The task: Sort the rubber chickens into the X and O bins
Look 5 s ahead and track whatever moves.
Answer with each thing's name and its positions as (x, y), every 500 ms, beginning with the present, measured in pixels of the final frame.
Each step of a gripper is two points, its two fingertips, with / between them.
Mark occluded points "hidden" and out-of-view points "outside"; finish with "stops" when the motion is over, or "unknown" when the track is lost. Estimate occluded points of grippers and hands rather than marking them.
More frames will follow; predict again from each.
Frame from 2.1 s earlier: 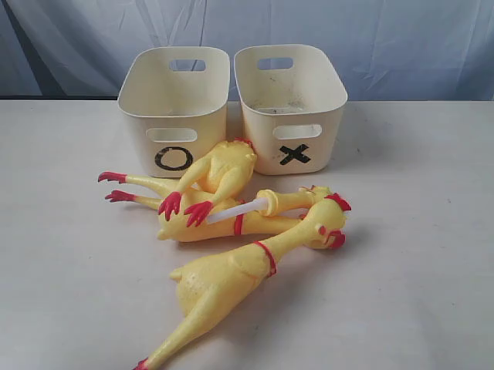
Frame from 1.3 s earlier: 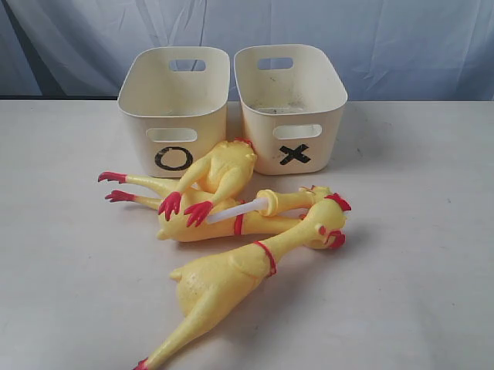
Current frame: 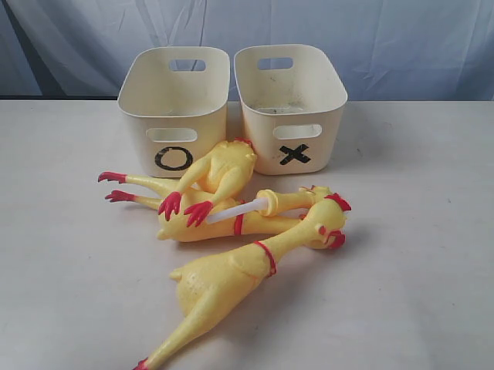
robot's right gripper: outside outside outside (484, 172)/(484, 172) (410, 134)/(410, 134) (328, 124)/(329, 124) (284, 138)/(284, 138) (244, 153)/(271, 163) (222, 171)/(249, 182) (225, 178)/(252, 184) (224, 174)/(252, 181)

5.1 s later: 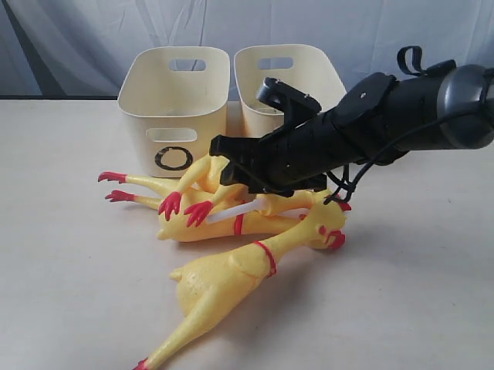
headless rubber chicken body: (217, 176) (217, 176) (217, 176) (217, 175) (214, 173) (201, 167) (188, 161) (208, 120) (236, 72) (259, 35) (264, 46)
whole yellow rubber chicken: (237, 274) (237, 274) (237, 274) (237, 274) (239, 278) (253, 296) (267, 314) (266, 315) (262, 313) (258, 311) (258, 311)
robot's right gripper: (223, 176)/(250, 184) (216, 181)/(243, 193) (218, 177)/(243, 191) (216, 185)/(241, 199) (219, 183)/(241, 197) (223, 186)/(235, 193) (209, 174)/(219, 182) (216, 104)/(226, 111) (285, 42)/(296, 43) (272, 23)/(282, 22) (283, 50)/(292, 49)

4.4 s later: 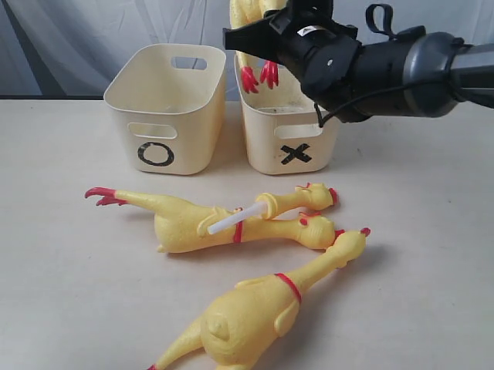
headless rubber chicken body: (259, 32) (263, 44) (266, 57) (267, 72) (269, 86) (270, 119) stops
robot's right gripper: (269, 21)/(279, 20) (283, 42)/(293, 41) (277, 72)/(285, 71) (278, 78)/(286, 78) (268, 77)/(296, 78) (254, 57)/(302, 59) (181, 79)/(227, 58) (241, 164)/(281, 144) (243, 173)/(284, 179) (240, 185)/(277, 203) (248, 190)/(283, 209)

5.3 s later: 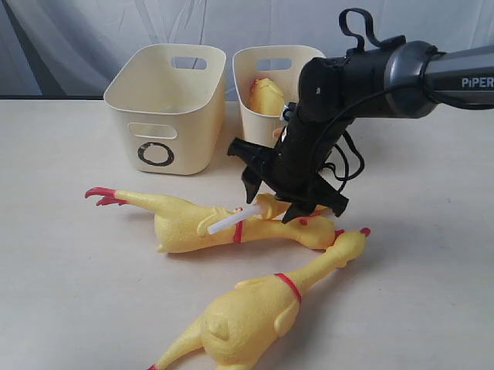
rubber chicken head with white tube: (283, 204) (283, 204) (283, 204) (283, 204) (281, 204) (280, 203) (283, 196) (295, 179) (310, 119) (306, 63) (296, 49)
whole yellow rubber chicken: (215, 224) (215, 224) (215, 224) (215, 224) (215, 224) (215, 224) (216, 218) (216, 211) stops
robot's right gripper: (249, 199)/(283, 218) (253, 190)/(286, 209) (253, 188)/(286, 207) (253, 187)/(286, 207) (253, 195)/(286, 214) (256, 196)/(282, 212) (258, 200)/(283, 215) (272, 174)/(299, 190) (305, 115)/(336, 130) (289, 24)/(321, 34) (283, 31)/(314, 34)

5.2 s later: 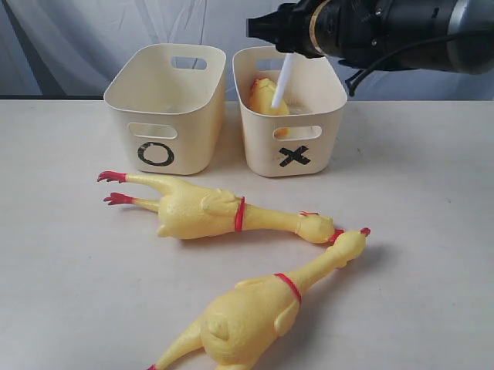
rubber chicken head with white tube: (292, 52) (294, 72) (296, 92) (296, 97) stops
robot's right gripper: (278, 29)/(309, 28) (276, 15)/(306, 9) (278, 44)/(303, 28) (274, 61)/(305, 36) (285, 43)/(324, 19) (365, 2)/(365, 2) outside (443, 26)/(444, 26) (446, 64)/(446, 64) (420, 101)/(420, 101) (482, 63)/(482, 63)

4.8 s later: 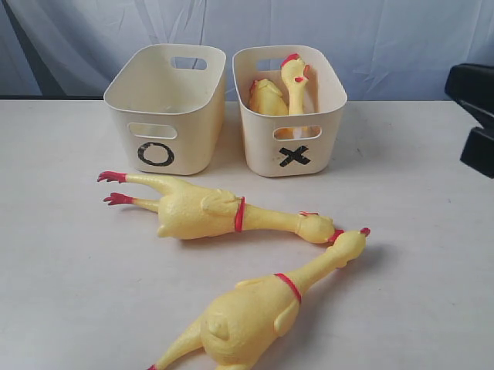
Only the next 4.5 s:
robot's left gripper: outside outside outside outside (60, 116)/(61, 117) (177, 157)/(178, 157) (286, 231)/(298, 244) (307, 251)/(333, 280) (296, 277)/(319, 309) (291, 289)/(311, 319)
robot's right gripper: (449, 77)/(449, 77) outside outside outside outside outside outside outside stops

